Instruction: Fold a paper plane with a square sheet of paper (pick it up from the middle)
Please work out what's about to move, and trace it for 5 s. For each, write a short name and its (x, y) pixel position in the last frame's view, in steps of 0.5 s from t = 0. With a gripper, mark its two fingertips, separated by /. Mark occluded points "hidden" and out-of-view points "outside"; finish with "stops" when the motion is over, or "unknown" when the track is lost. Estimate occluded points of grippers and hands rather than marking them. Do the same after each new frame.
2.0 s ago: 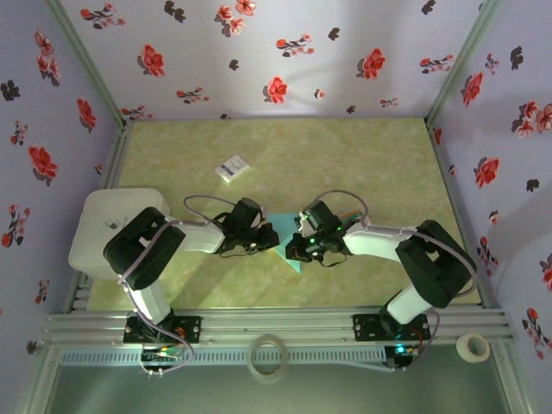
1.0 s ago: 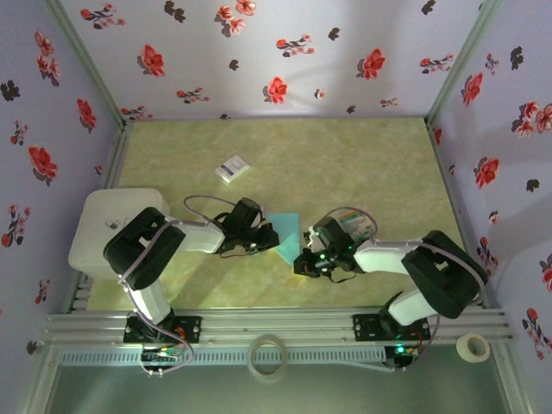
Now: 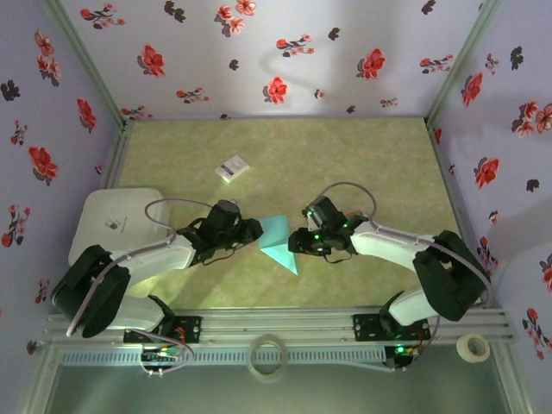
robot's left gripper: (252, 235)/(261, 230) (253, 238)/(261, 233) (253, 238)/(264, 230) (258, 238)/(268, 230) (271, 229)/(271, 229) (272, 232)/(272, 232) (268, 234)/(272, 231) (270, 232)/(272, 230) (270, 228)/(272, 227) stops
robot's right gripper: (291, 247)/(301, 248) (290, 249)/(293, 249) (291, 245)/(292, 245) (293, 245)/(294, 245) (292, 243)/(300, 244) (309, 242)/(322, 242) (287, 266)/(299, 256) (287, 261)/(295, 250) (286, 259)/(294, 248) (288, 256)/(294, 249) (290, 254)/(293, 249)

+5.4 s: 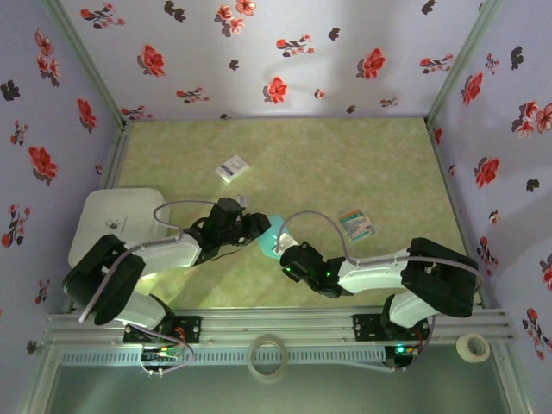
robot's left gripper: (264, 227)/(270, 223) (251, 226)/(259, 219) (253, 231)/(260, 226) (266, 231)/(267, 230) (272, 237)/(272, 237) (272, 240)/(272, 240) (272, 240)/(272, 240) (271, 240)/(271, 240) (278, 229)/(279, 229) (285, 232)/(286, 231) (285, 232)/(286, 231)

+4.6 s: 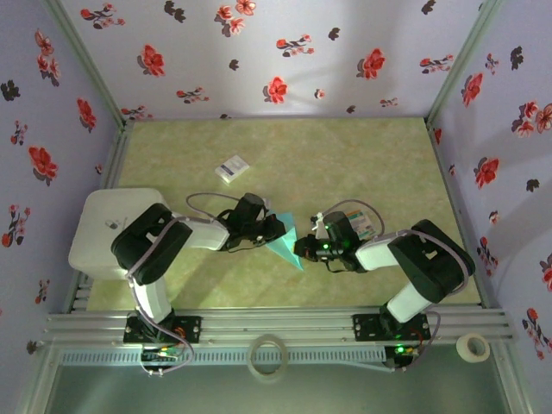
robot's right gripper: (293, 249)/(294, 249) (293, 249)/(293, 250) (293, 250)/(293, 250) (292, 250)/(293, 250) (290, 249)/(294, 251) (296, 256)/(298, 257) (297, 257)/(299, 259) (298, 260)/(300, 261) (299, 263)/(300, 264) (301, 265)/(302, 266) (302, 267)/(303, 268)

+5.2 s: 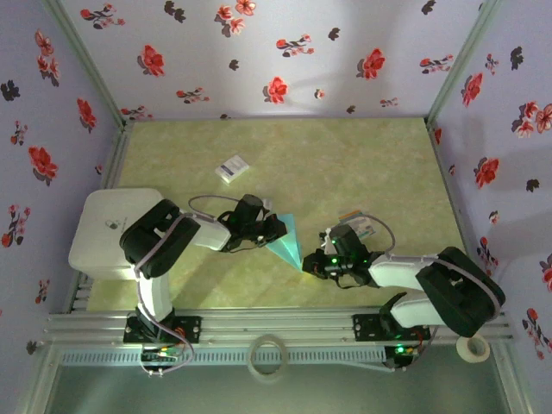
robot's right gripper: (302, 268)/(303, 268) (306, 270)/(310, 272) (289, 243)/(289, 244) (287, 251)/(287, 251) (291, 256)/(291, 257) (298, 266)/(298, 266) (304, 270)/(305, 270) (292, 262)/(292, 263) (307, 277)/(307, 278) (300, 255)/(301, 255) (289, 249)/(289, 249)

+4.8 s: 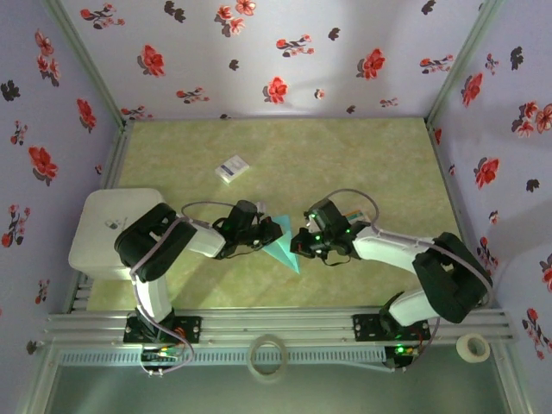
robot's left gripper: (283, 233)/(283, 233) (283, 233)/(283, 233) (281, 231)/(282, 231) (284, 244)/(284, 244) (283, 242)/(283, 242) (288, 235)/(288, 235) (282, 231)/(282, 231) (266, 215)/(266, 215) (260, 204)/(261, 204) (284, 228)/(285, 228) (282, 230)/(282, 230)

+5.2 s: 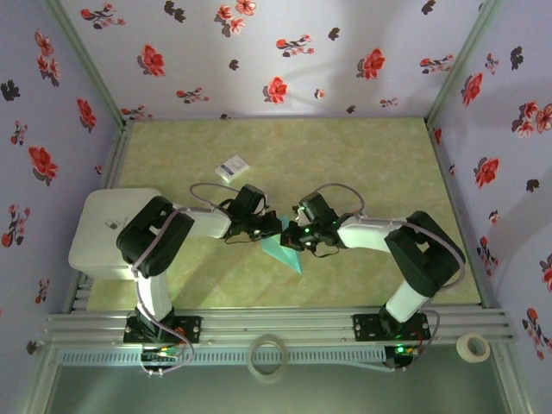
turquoise folded paper: (279, 240) (280, 240) (280, 240) (280, 240) (281, 240) (281, 240) (283, 239) (294, 229) (310, 209) (310, 207) (303, 221)
robot's left gripper: (282, 230)/(282, 230) (281, 230)/(281, 230) (281, 230)/(281, 230) (281, 230)/(281, 230) (281, 230)/(281, 230) (281, 230)/(281, 230) (279, 230)/(282, 228) (268, 213)/(274, 211) (251, 216)/(257, 214) (233, 218)/(240, 215) (220, 221)/(227, 216)
robot's right gripper: (281, 244)/(281, 244) (292, 261)/(292, 261) (306, 275)/(311, 277) (299, 267)/(306, 272) (296, 262)/(303, 268) (294, 255)/(300, 260) (297, 258)/(298, 259) (308, 244)/(308, 244) (327, 236)/(327, 236) (317, 241)/(317, 240) (284, 263)/(300, 252)

